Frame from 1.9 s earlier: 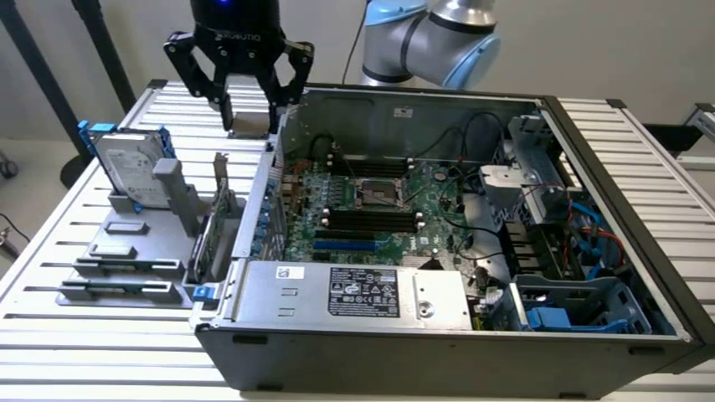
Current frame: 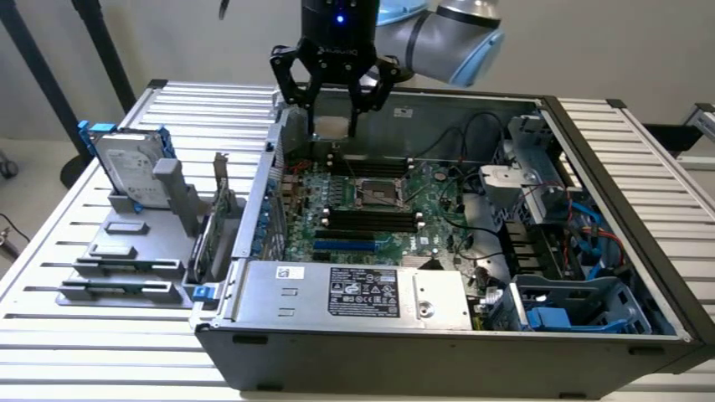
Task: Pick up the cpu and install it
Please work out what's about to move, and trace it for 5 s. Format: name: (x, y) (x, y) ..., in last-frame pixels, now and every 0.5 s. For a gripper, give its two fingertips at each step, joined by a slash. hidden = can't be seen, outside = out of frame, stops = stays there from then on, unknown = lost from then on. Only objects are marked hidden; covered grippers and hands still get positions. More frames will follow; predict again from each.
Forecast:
silver square CPU chip: (331, 128) (348, 129) (362, 131) (372, 134) (380, 137) (385, 140) stops
gripper: (347, 134)/(312, 131) (364, 134)/(330, 132) (379, 135)/(346, 133) (387, 138)/(355, 136) (394, 142)/(363, 140) (400, 145)/(369, 143) stops

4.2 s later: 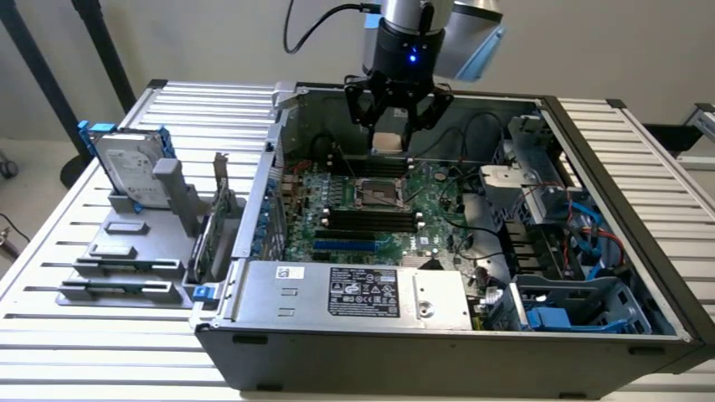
gripper: (401, 148)/(371, 146) (401, 148)/(371, 146) (400, 148)/(370, 146) (400, 150)/(370, 147) (400, 152)/(370, 147) (399, 154)/(370, 147) (399, 156)/(370, 147) (398, 158)/(371, 148) (397, 161)/(371, 149) stops

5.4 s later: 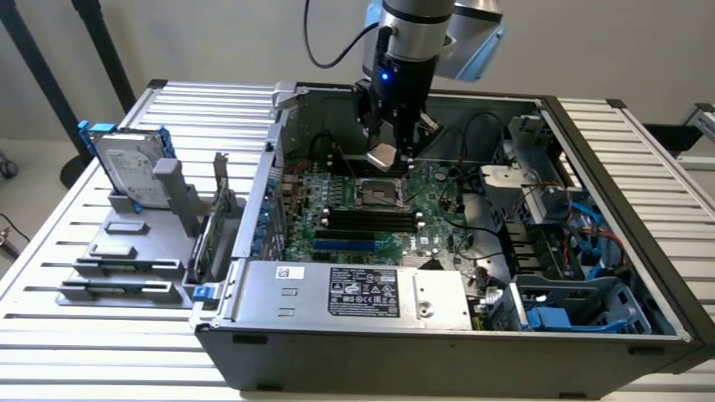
silver square CPU chip: (383, 156) (383, 157) (383, 157) (383, 158) (383, 159) (384, 160) (385, 162) (385, 163) (385, 166) stops
gripper: (395, 167)/(373, 151) (395, 167)/(373, 151) (394, 167)/(375, 150) (394, 168)/(376, 150) (393, 170)/(378, 151) (393, 172)/(379, 153) (392, 174)/(381, 154) (391, 177)/(383, 157) (390, 181)/(384, 161) (389, 185)/(385, 164) (385, 186)/(382, 165)

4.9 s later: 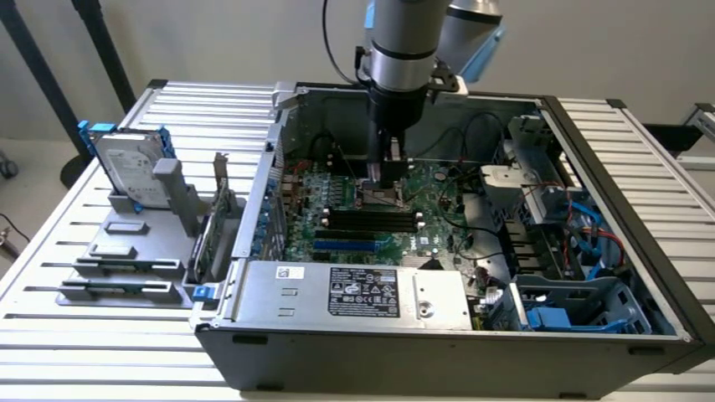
silver square CPU chip: (384, 170) (382, 175) (381, 178) (380, 181) (379, 183) (379, 185) stops
gripper: (386, 186)/(383, 165) (381, 189)/(379, 168) (380, 192)/(379, 171) (380, 194)/(379, 174) (380, 196)/(379, 175) stops

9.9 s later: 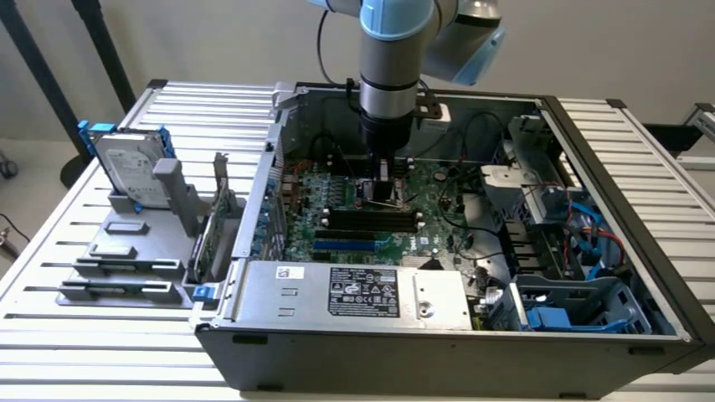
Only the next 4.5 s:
gripper: (379, 204)/(378, 185) (379, 204)/(378, 185) (379, 204)/(378, 185) (379, 204)/(378, 184) (379, 205)/(378, 183) (379, 203)/(378, 181) (380, 200)/(378, 177) (379, 196)/(378, 174) (375, 195)/(374, 173) (368, 192)/(368, 179)

